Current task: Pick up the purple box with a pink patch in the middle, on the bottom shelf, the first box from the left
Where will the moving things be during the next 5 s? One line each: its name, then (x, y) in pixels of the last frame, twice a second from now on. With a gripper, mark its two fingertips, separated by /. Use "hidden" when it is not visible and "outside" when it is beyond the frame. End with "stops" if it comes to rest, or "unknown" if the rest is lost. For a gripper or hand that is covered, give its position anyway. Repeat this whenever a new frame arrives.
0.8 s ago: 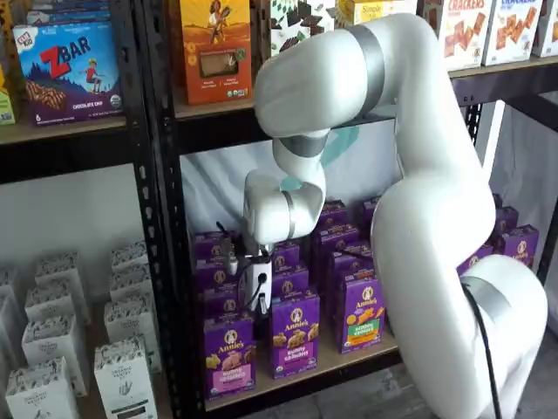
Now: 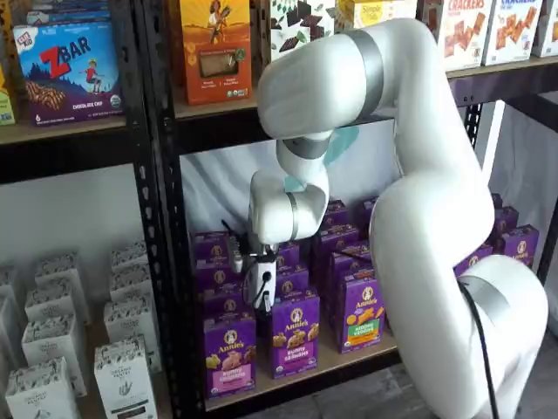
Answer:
gripper: (264, 333)/(257, 317) (260, 332)/(253, 316) (255, 333)/(248, 317) (251, 339)/(244, 321) (248, 345)/(241, 327) (247, 348)/(239, 330) (246, 351)/(239, 333) (245, 351)/(239, 335) stops

